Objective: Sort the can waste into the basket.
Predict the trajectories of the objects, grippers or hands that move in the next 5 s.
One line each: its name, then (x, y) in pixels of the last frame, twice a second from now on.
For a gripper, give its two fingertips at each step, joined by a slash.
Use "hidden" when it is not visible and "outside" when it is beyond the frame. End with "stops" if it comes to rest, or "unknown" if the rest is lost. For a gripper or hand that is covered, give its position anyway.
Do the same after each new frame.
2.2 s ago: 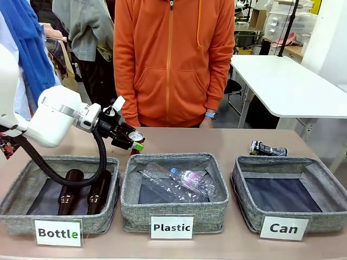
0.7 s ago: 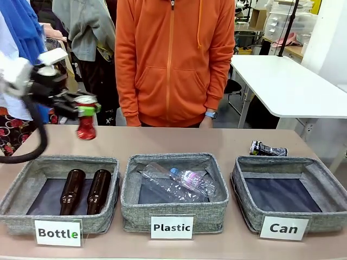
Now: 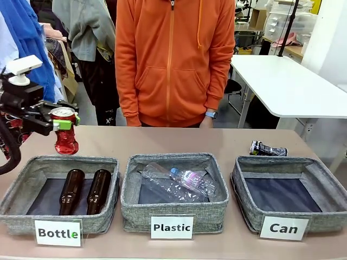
crushed red can: (65, 131) (150, 101) (230, 128) (292, 148) (288, 165) (289, 170) (294, 177) (303, 190) (311, 204) stops
robot's left gripper: (81, 128)/(86, 124) (195, 94)/(197, 89) (301, 142)/(301, 137) (319, 155)/(319, 150) (315, 180)/(313, 174) (321, 187)/(312, 172) (319, 184)/(310, 168) (310, 181)/(300, 163) (268, 162)/(258, 151) (209, 121)/(196, 123) (127, 125)/(127, 134)
robot's right gripper: (346, 155)/outside outside outside outside outside outside outside outside outside outside/(346, 117) (290, 189)/(273, 154)

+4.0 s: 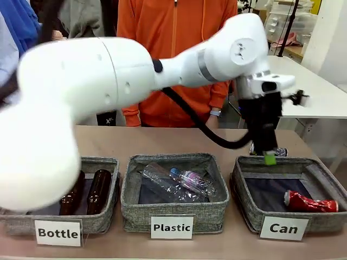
robot's left gripper: (268, 162)/(258, 151) (209, 121)/(196, 123) (127, 125)/(127, 134) (126, 125)/(126, 134) (126, 125)/(126, 134) (104, 131)/(110, 139) (101, 119)/(104, 136) (101, 119)/(104, 136) (100, 114)/(103, 134) (101, 118)/(104, 136) (101, 118)/(104, 136)
robot's right gripper: outside outside/(346, 117) (290, 189)/(273, 154) (284, 182)/(271, 142) (281, 187)/(266, 145) (275, 163)/(281, 131) (269, 160)/(278, 134) stops

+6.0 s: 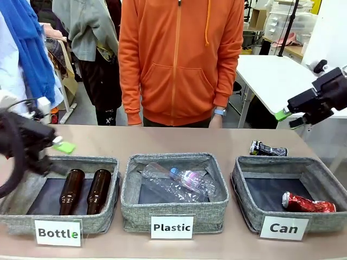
robot's left gripper: (71, 153)/(68, 174) (37, 133)/(45, 160) (44, 143)/(49, 168) stops
robot's right gripper: (290, 127)/(276, 118) (298, 127)/(278, 122) (306, 132)/(284, 130) (292, 131)/(281, 140) (285, 145)/(287, 156) (280, 138)/(282, 149) (276, 132)/(280, 145) (277, 140)/(280, 153) (276, 144)/(279, 157) (273, 150)/(274, 163) (271, 152)/(273, 165)

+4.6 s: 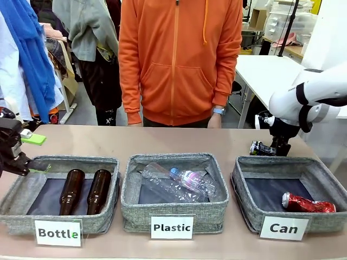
crushed black can: (268, 150) (268, 150) (269, 150) (271, 145) (275, 135) (282, 134) (300, 166) (313, 183) (311, 177) (310, 183) (312, 196)
robot's right gripper: (272, 151)/(274, 164) (271, 152)/(273, 165) (270, 162)/(270, 163) (270, 162)/(271, 165) (272, 159)/(272, 159) (284, 133)/(284, 133) (311, 180)/(311, 180) (329, 205)/(329, 205) (324, 195)/(326, 198) (318, 189)/(329, 199) (309, 179)/(326, 196)

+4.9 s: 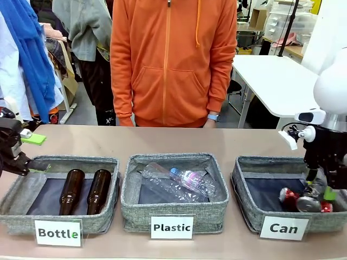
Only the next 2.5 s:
crushed black can: (312, 197) (309, 192) (306, 190) stops
robot's right gripper: (311, 181)/(328, 198) (293, 172)/(306, 185) (276, 146)/(289, 139) (259, 154)/(262, 139) (265, 147)/(269, 133) (265, 147)/(269, 133)

